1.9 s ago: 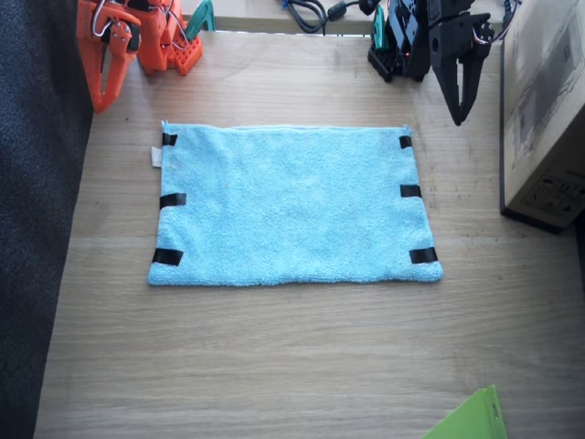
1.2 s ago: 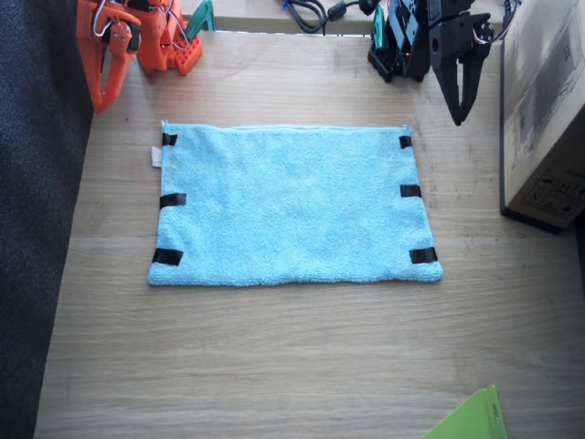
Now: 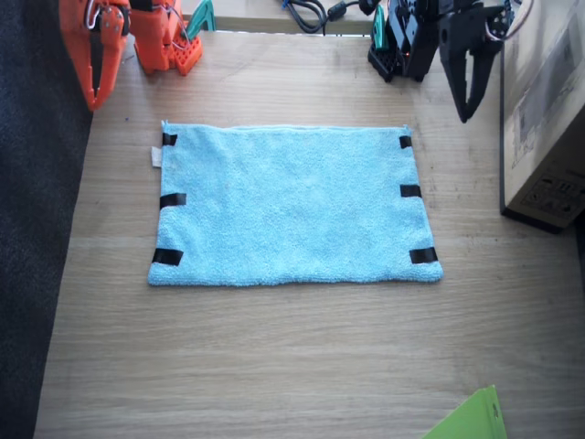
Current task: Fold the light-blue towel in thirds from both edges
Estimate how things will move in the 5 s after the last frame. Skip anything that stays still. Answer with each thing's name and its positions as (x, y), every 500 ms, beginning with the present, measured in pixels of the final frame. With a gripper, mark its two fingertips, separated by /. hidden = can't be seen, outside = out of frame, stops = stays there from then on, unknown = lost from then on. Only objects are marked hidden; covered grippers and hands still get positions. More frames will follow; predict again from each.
left gripper: (91, 110)/(96, 109) (131, 161)/(144, 159) (150, 168)/(165, 165) (155, 174)/(173, 169) (155, 173)/(173, 170) (156, 175)/(175, 171) (159, 177)/(178, 171) (154, 178)/(174, 171) stops
right gripper: (463, 123)/(466, 121) (452, 155)/(456, 154) (439, 158)/(457, 158) (427, 154)/(449, 155) (413, 156)/(436, 160) (405, 157)/(428, 163) (407, 158)/(431, 163) (406, 157)/(430, 163) stops

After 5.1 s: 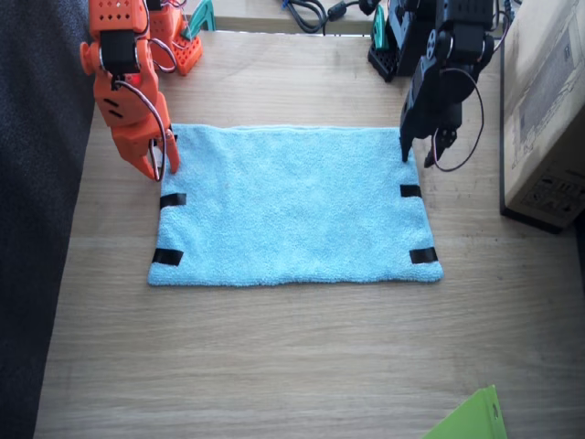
light-blue towel: (292, 205) (292, 205) (292, 205) (292, 204) (292, 204) (295, 204) (300, 205) (310, 205) (319, 205) (322, 203) (326, 202)
left gripper: (155, 180)/(174, 173) (155, 179)/(174, 173) (162, 176)/(174, 173) (164, 171)/(175, 169) (166, 166)/(176, 165) (179, 158)/(188, 155) (201, 154)/(208, 150) (229, 158)/(235, 153) (256, 161)/(260, 154) (273, 159)/(276, 153) (281, 159)/(286, 151)
right gripper: (404, 162)/(425, 167) (402, 162)/(421, 168) (402, 162)/(412, 162) (402, 158)/(411, 157) (401, 154)/(409, 153) (400, 153)/(408, 151) (398, 152)/(407, 150) (395, 151)/(404, 149) (393, 150)/(402, 148) stops

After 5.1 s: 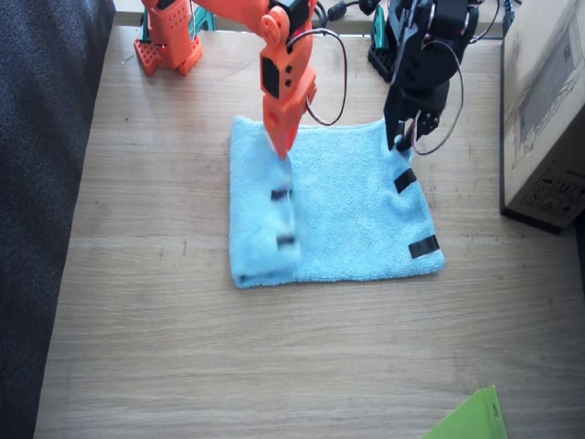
light-blue towel: (326, 202) (326, 202) (326, 202) (322, 201) (312, 202) (303, 201) stops
left gripper: (282, 159)/(288, 151) (246, 160)/(266, 143) (161, 155)/(193, 142) (130, 141)/(163, 133) (139, 143)/(171, 135) (141, 144)/(174, 135) (140, 145)/(174, 137) (141, 146)/(175, 138) (142, 147)/(172, 139) (134, 142)/(153, 136) (120, 134)/(124, 131)
right gripper: (390, 150)/(399, 148) (388, 150)/(398, 148) (386, 149)/(394, 147) (370, 143)/(378, 142) (343, 130)/(350, 133) (320, 126)/(326, 131) (303, 131)/(310, 138) (296, 137)/(308, 155) (338, 152)/(348, 161) (412, 150)/(416, 149) (485, 133)/(489, 131)

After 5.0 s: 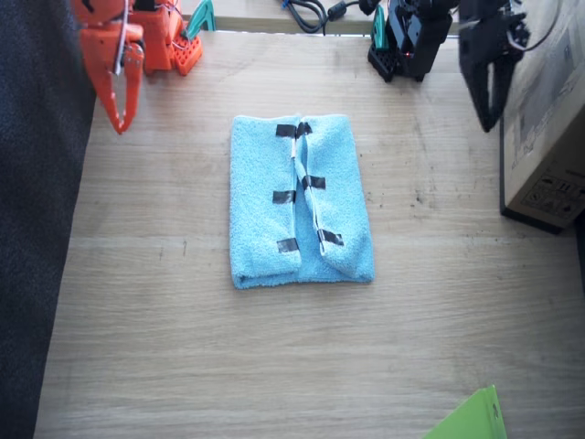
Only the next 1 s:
left gripper: (120, 134)/(124, 131) (109, 120)/(113, 118) (98, 112)/(102, 111)
right gripper: (485, 133)/(489, 131) (465, 121)/(469, 119) (463, 125)/(466, 123)

